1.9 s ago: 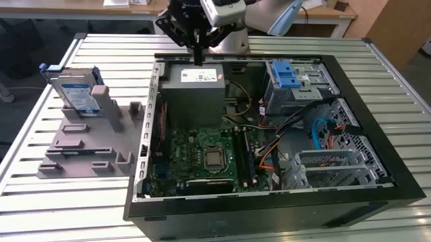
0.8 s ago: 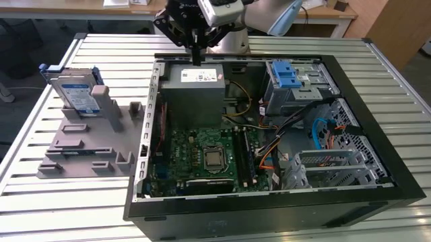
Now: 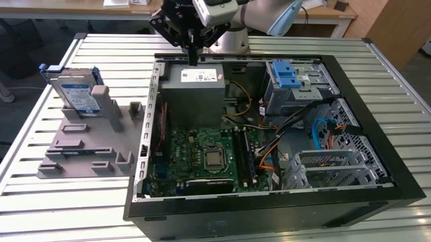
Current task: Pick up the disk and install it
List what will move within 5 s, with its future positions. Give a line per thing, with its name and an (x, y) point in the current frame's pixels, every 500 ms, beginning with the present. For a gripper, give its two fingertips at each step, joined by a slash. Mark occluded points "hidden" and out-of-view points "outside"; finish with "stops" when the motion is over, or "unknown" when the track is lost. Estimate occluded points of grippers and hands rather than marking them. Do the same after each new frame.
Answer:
gripper: (193, 64)/(193, 64) (192, 64)/(191, 64) (190, 64)/(190, 64) (189, 64)/(189, 64) (188, 64)/(188, 64) (187, 64)/(187, 64) (186, 64)/(186, 64) (185, 64)/(185, 64) (184, 64)/(183, 64) stops

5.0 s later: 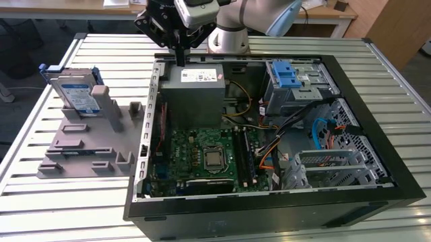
gripper: (181, 64)/(181, 64) (180, 64)/(180, 64) (179, 64)/(178, 64) (177, 64)/(177, 64) (176, 65)/(176, 65) (175, 65)/(174, 65) (174, 65)/(174, 65) stops

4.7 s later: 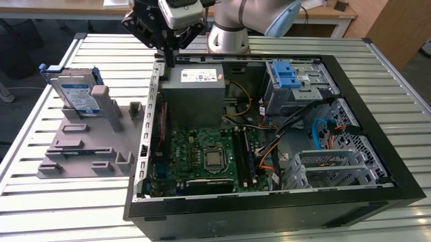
gripper: (171, 65)/(171, 65) (170, 65)/(170, 65) (170, 65)/(169, 65) (169, 65)/(168, 65) (168, 65)/(167, 65) (167, 65)/(167, 65) (166, 66)/(166, 66) (165, 66)/(165, 66) (164, 66)/(163, 66) stops

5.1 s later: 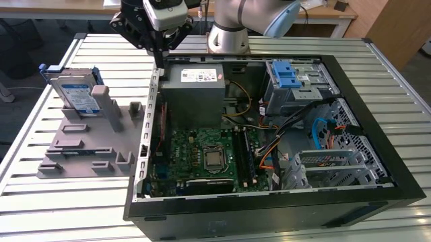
gripper: (161, 66)/(161, 66) (160, 66)/(160, 66) (159, 66)/(159, 66) (158, 66)/(157, 66) (155, 66)/(155, 66) (148, 66)/(147, 66) (139, 65)/(139, 65) (132, 64)/(132, 64) (124, 64)/(124, 64) (117, 63)/(117, 63) (110, 64)/(109, 63)

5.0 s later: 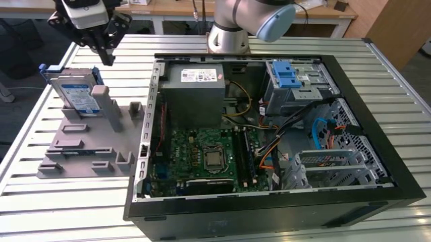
gripper: (110, 64)/(109, 63) (102, 63)/(101, 63) (93, 63)/(93, 63) (84, 63)/(84, 63) (75, 63)/(75, 63) (67, 63)/(66, 63) (59, 62)/(59, 62) (53, 62)/(53, 62) (50, 62)/(50, 62) stops

